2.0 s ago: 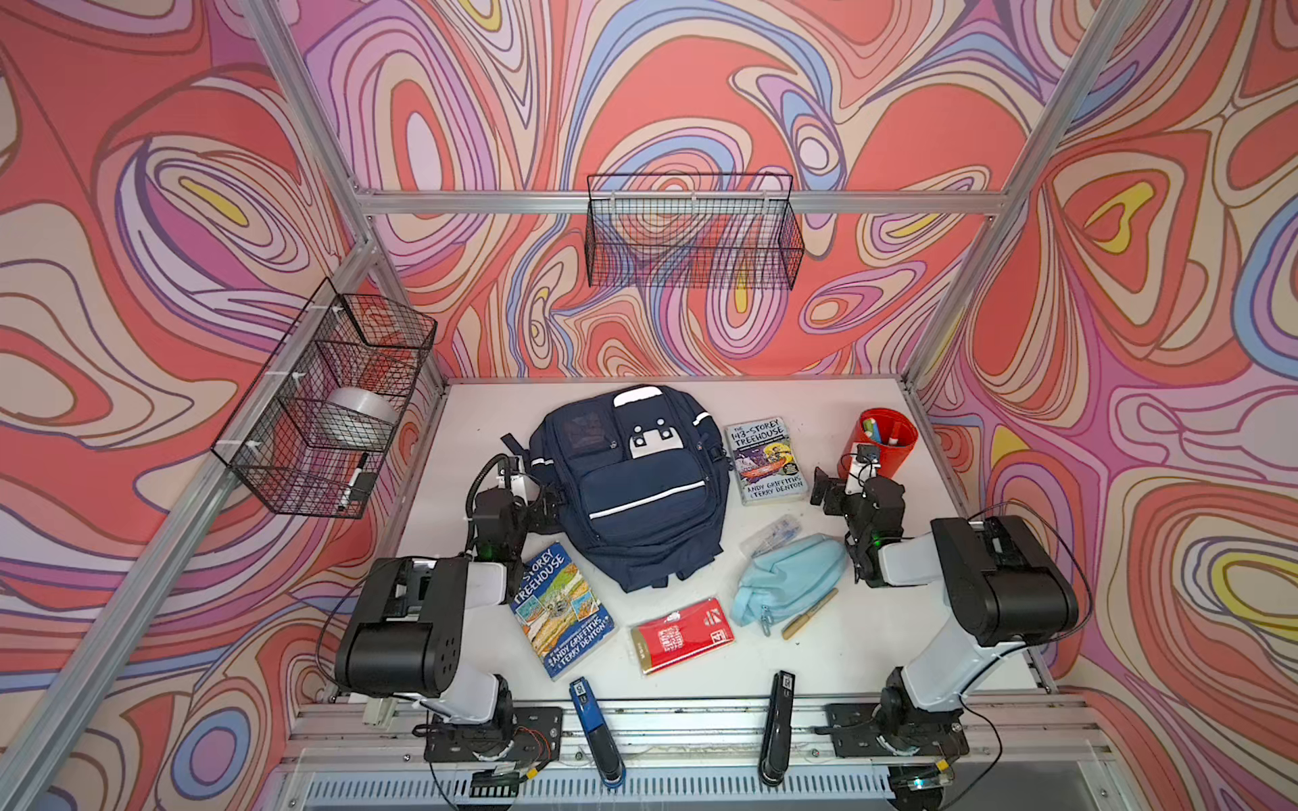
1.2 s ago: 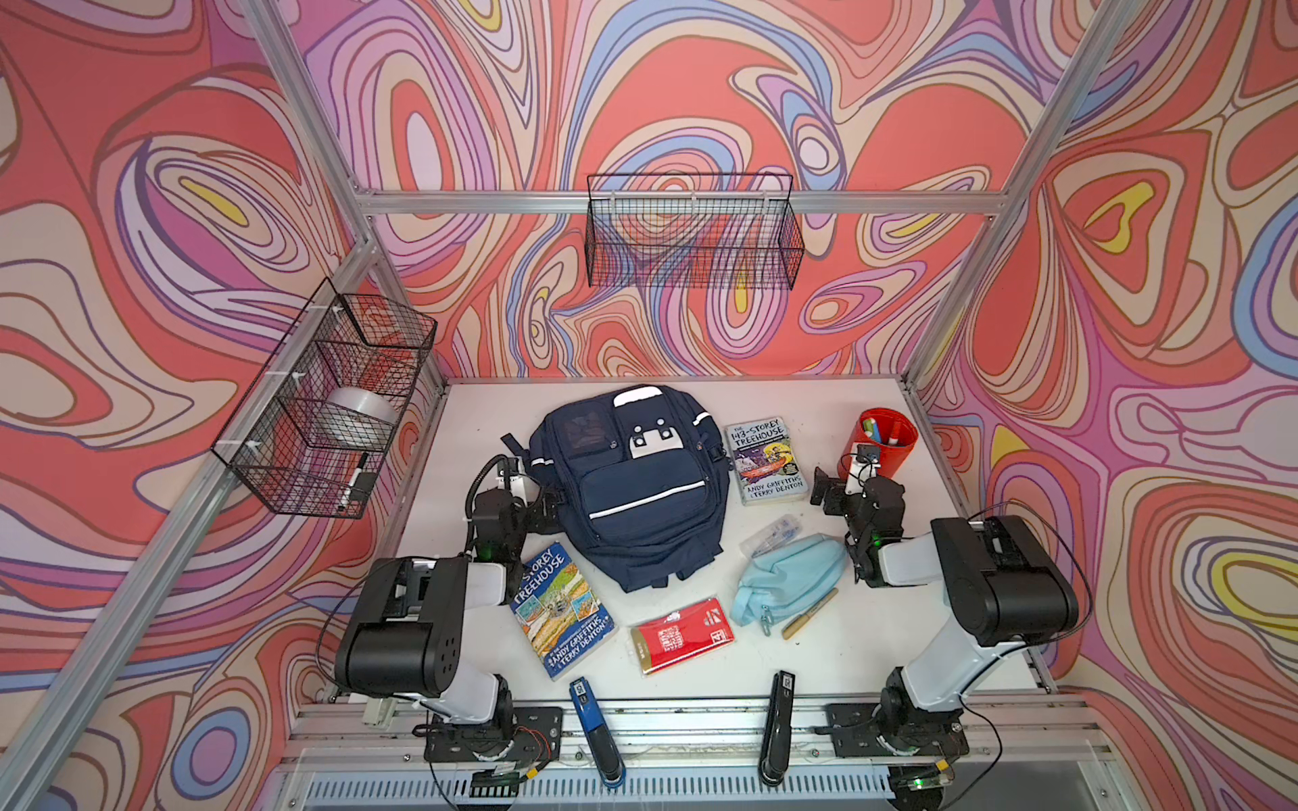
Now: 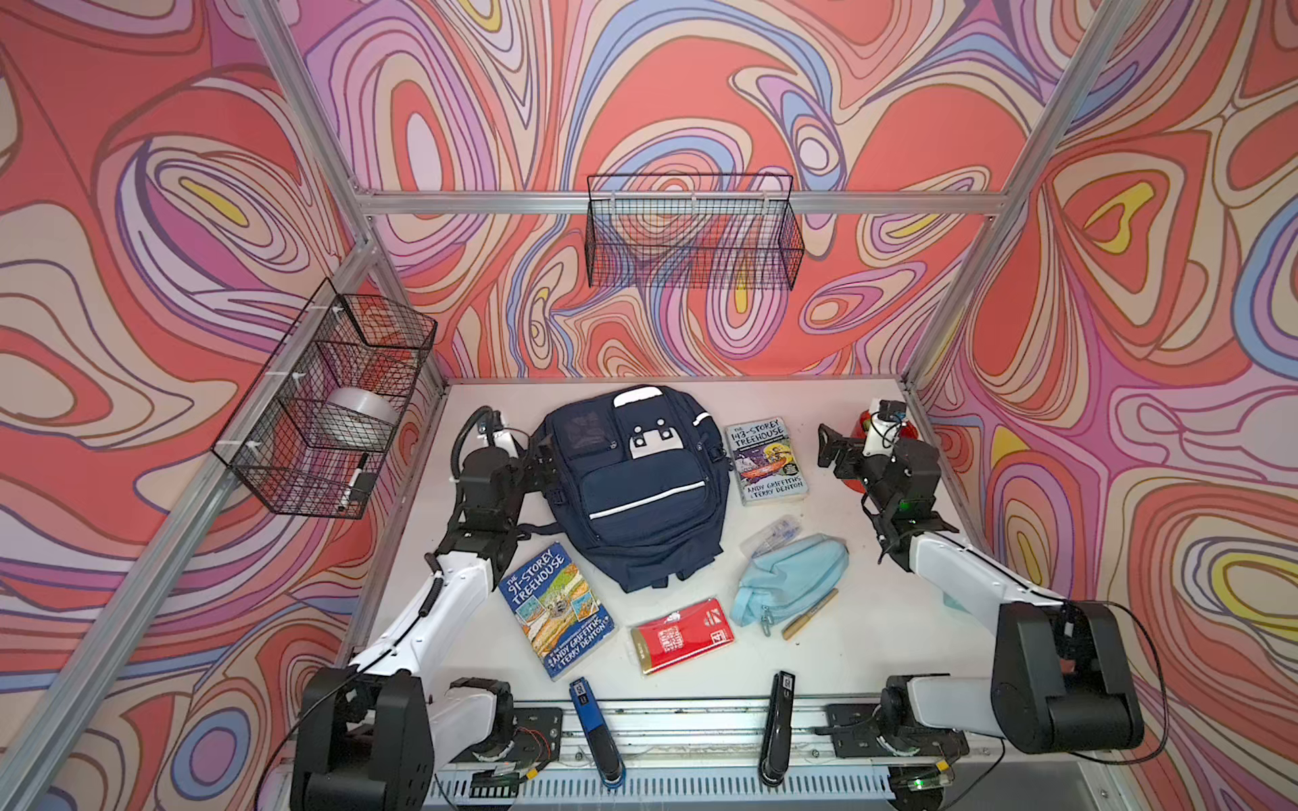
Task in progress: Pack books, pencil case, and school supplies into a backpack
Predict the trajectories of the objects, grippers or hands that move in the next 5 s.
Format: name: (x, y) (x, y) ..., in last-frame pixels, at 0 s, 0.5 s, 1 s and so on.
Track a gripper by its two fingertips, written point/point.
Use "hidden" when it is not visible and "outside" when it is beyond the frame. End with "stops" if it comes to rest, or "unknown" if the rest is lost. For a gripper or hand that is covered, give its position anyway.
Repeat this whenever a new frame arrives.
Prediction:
left gripper: (550, 450)/(554, 481) (700, 468)/(689, 505) (730, 472)/(718, 501) (730, 472)/(724, 484) (694, 448)/(689, 454) (675, 458)/(671, 464) (672, 455)/(668, 461) (668, 447)/(664, 453) stops
right gripper: (821, 426)/(819, 464) (793, 428)/(805, 462) (789, 435)/(803, 468) (785, 445)/(801, 478) (769, 448)/(785, 474) (733, 468)/(753, 489) (727, 463)/(747, 481) (724, 458)/(738, 474) (722, 451)/(731, 466) stops

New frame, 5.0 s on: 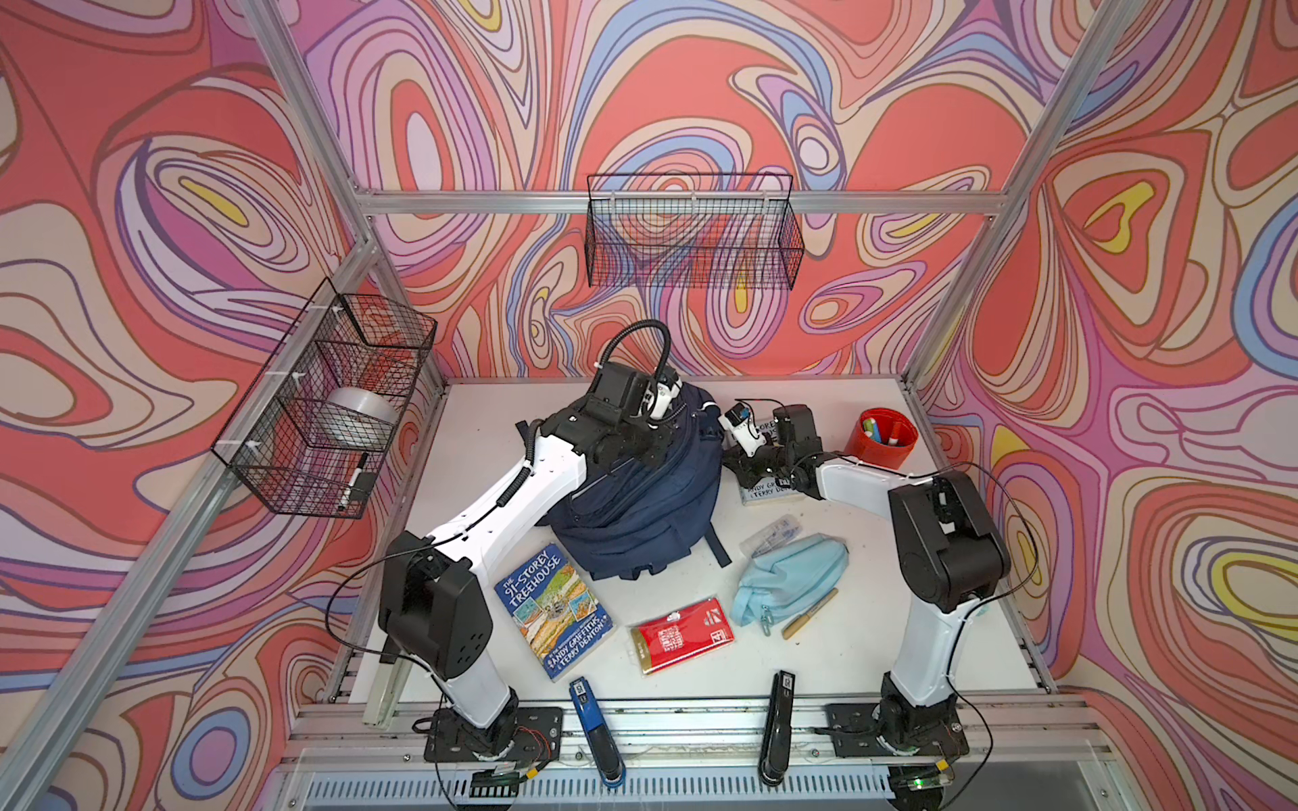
left gripper: (665, 442)/(661, 448) (665, 442)/(661, 448) (675, 444)/(671, 450) (680, 441)/(676, 447) (678, 438)/(674, 444) (683, 454)/(674, 467) (690, 474)/(675, 495) (694, 467)/(678, 488) (697, 453)/(682, 473) (700, 448)/(686, 467) (703, 478)/(687, 498)
right gripper: (720, 454)/(724, 460) (722, 456)/(726, 462) (724, 472)/(728, 478) (707, 505)/(711, 511) (683, 516)/(687, 522) (691, 516)/(695, 522) (708, 515)/(713, 521) (714, 517)/(718, 524) stops

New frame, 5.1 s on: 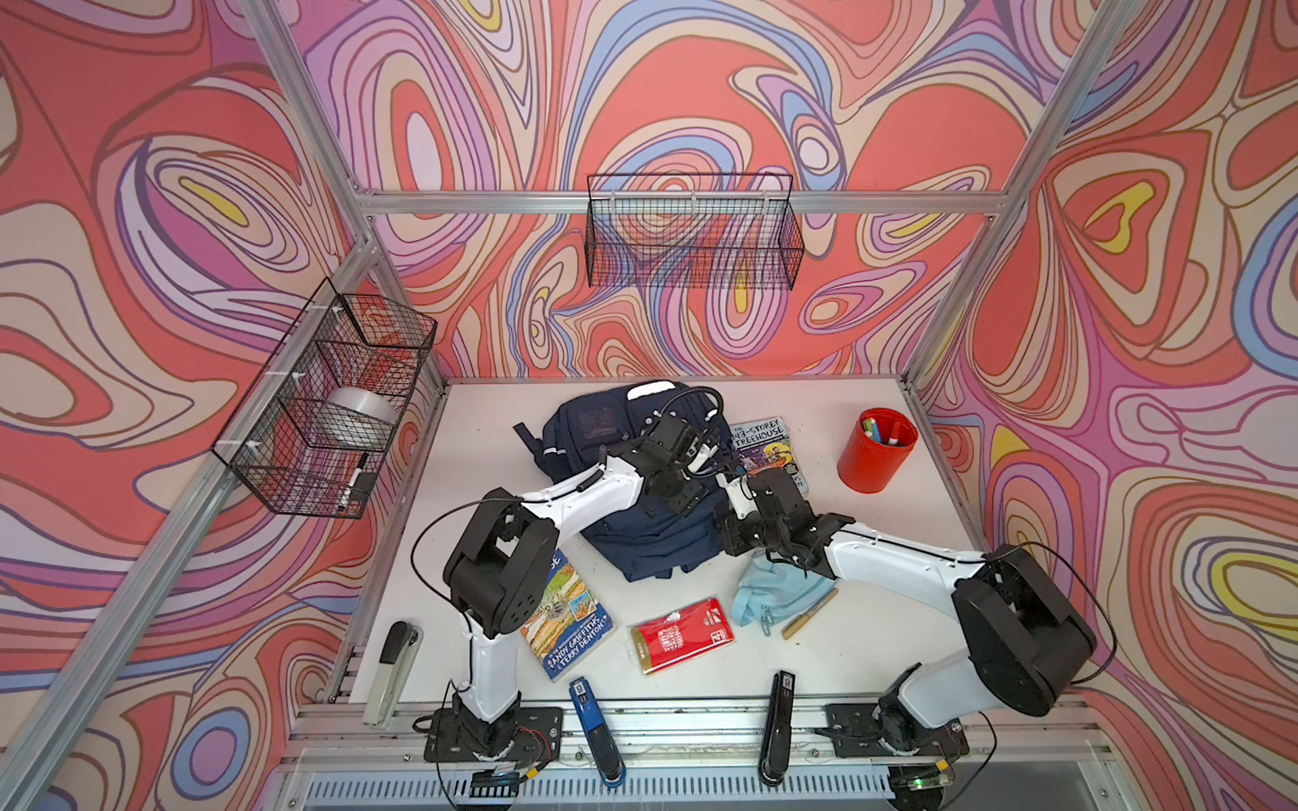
left gripper: (704, 485)/(688, 505) (698, 466)/(692, 472) (690, 449)/(683, 456) (683, 440)/(677, 446) (676, 442)/(670, 448) (680, 444)/(672, 453) (694, 462)/(680, 484) (711, 473)/(698, 489) (710, 471)/(704, 477) (696, 450)/(690, 456) (698, 453)/(692, 459)
right gripper: (720, 523)/(724, 529) (710, 521)/(714, 527) (694, 522)/(698, 529) (685, 522)/(689, 528) (663, 524)/(667, 530) (690, 521)/(694, 528) (708, 523)/(712, 529) (713, 526)/(718, 532) (720, 526)/(724, 532) (720, 519)/(724, 525) (722, 506)/(726, 512)

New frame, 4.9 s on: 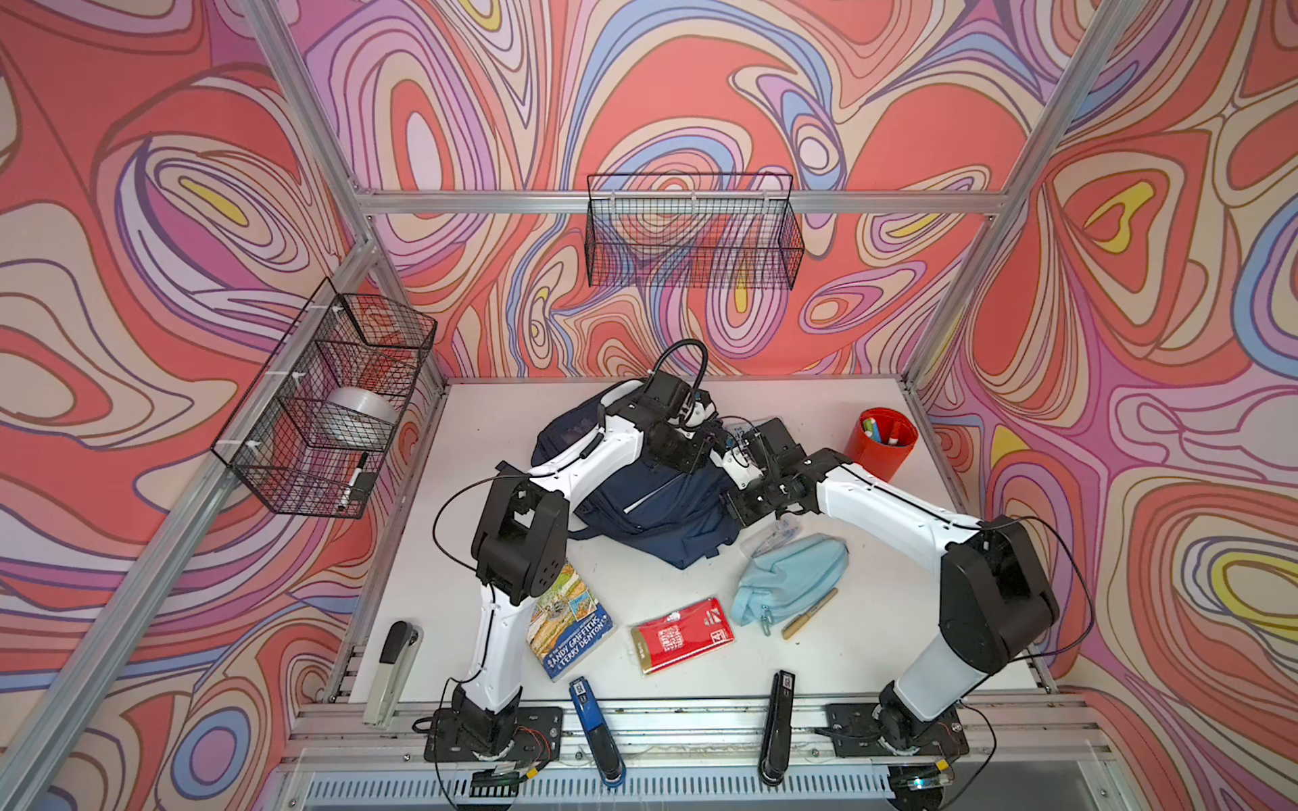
navy blue backpack: (641, 470) (631, 468) (619, 466) (619, 478) (618, 484) (615, 483) (610, 474) (607, 469) stops
left gripper: (700, 456)/(694, 462) (689, 442)/(684, 448) (673, 446)/(667, 450) (709, 431)/(698, 451) (727, 436)/(712, 463) (718, 473)/(702, 491) (693, 448)/(683, 455) (678, 438)/(670, 442) (666, 417)/(659, 431) (659, 423)/(651, 447) (675, 531)/(658, 551)
right gripper: (730, 501)/(734, 507) (689, 525)/(694, 531) (625, 535)/(629, 541) (637, 545)/(641, 551) (646, 552)/(650, 558) (648, 553)/(653, 559) (623, 544)/(627, 550) (604, 549)/(608, 556) (652, 516)/(660, 532) (702, 482)/(714, 507) (695, 488)/(707, 505)

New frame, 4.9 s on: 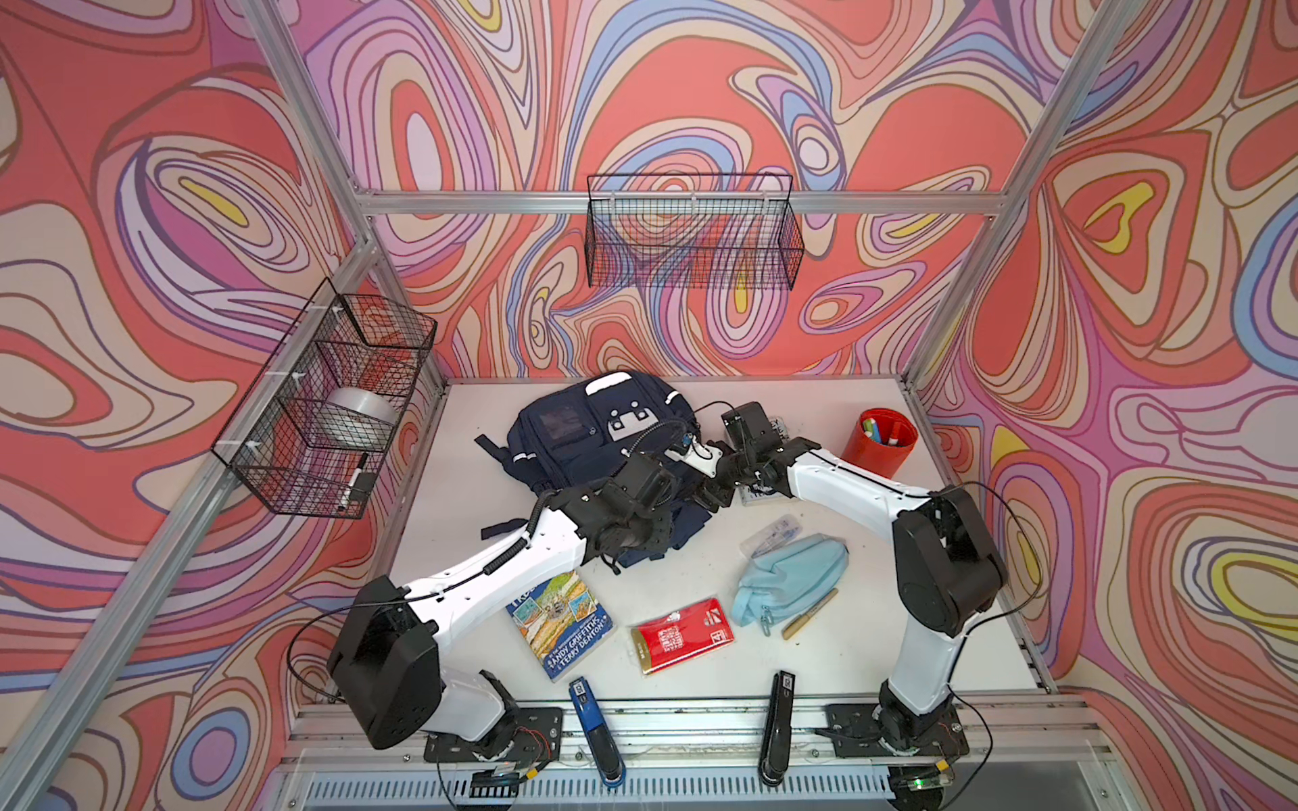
left gripper: (667, 533)/(649, 556) (704, 521)/(693, 535) (717, 517)/(708, 528) (715, 514)/(707, 524) (720, 511)/(712, 521) (704, 506)/(698, 515) (683, 508)/(679, 515) (673, 505)/(669, 511) (661, 501)/(657, 507) (650, 501)/(646, 507) (640, 501)/(636, 507)
right gripper: (696, 489)/(708, 507) (694, 485)/(703, 497) (695, 483)/(702, 491) (696, 483)/(702, 491) (697, 483)/(703, 491) (699, 484)/(705, 492) (690, 496)/(694, 502) (685, 499)/(689, 505) (677, 501)/(681, 507) (666, 494)/(668, 500) (655, 489)/(655, 496)

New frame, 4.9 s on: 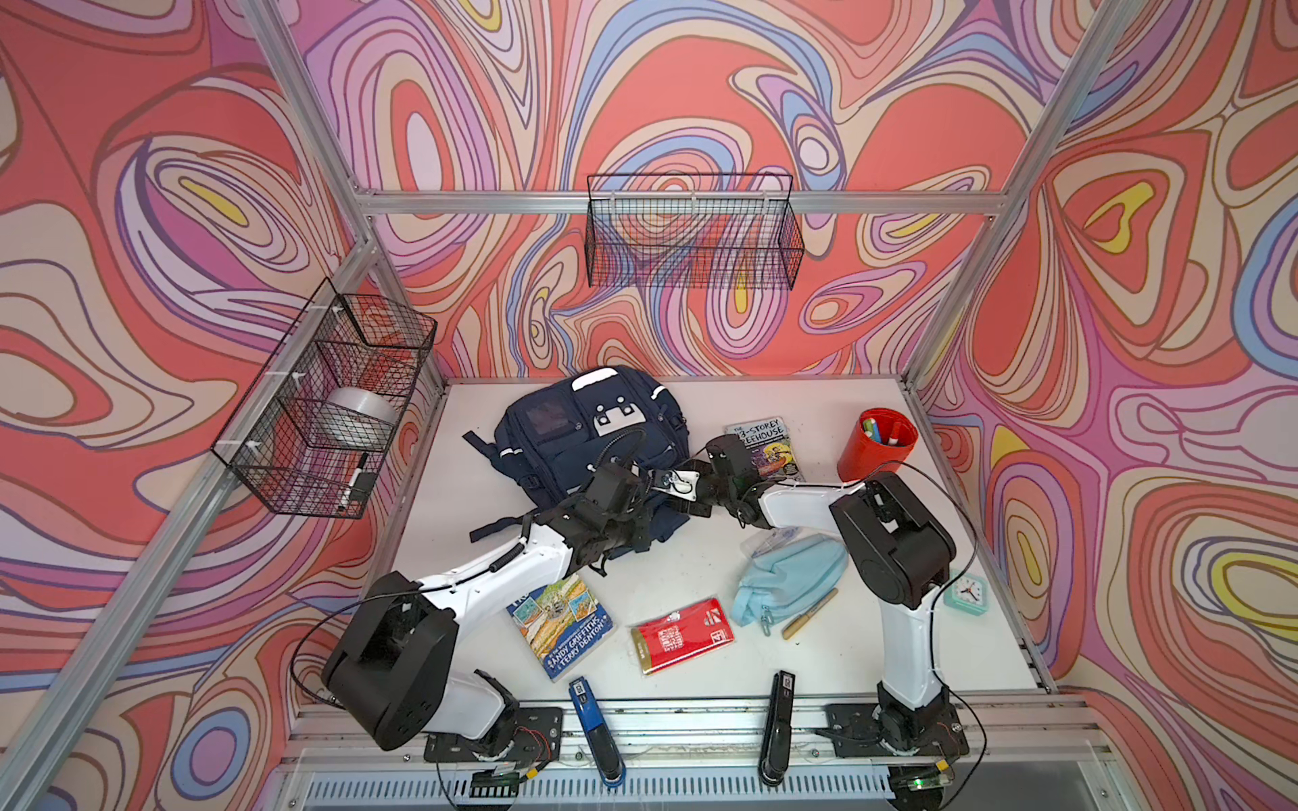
left gripper: (641, 501)/(637, 507) (635, 503)/(631, 509) (575, 504)/(571, 509) (549, 498)/(543, 504) (607, 479)/(598, 496) (647, 463)/(637, 484) (647, 452)/(640, 463) (640, 436)/(634, 442) stops
right gripper: (657, 489)/(657, 495) (649, 493)/(649, 499) (655, 480)/(655, 486) (657, 455)/(657, 461) (658, 441)/(658, 447) (661, 437)/(661, 443) (664, 436)/(664, 442) (681, 431)/(691, 448) (734, 424)/(741, 447) (769, 425)/(770, 449) (767, 434)/(765, 458)

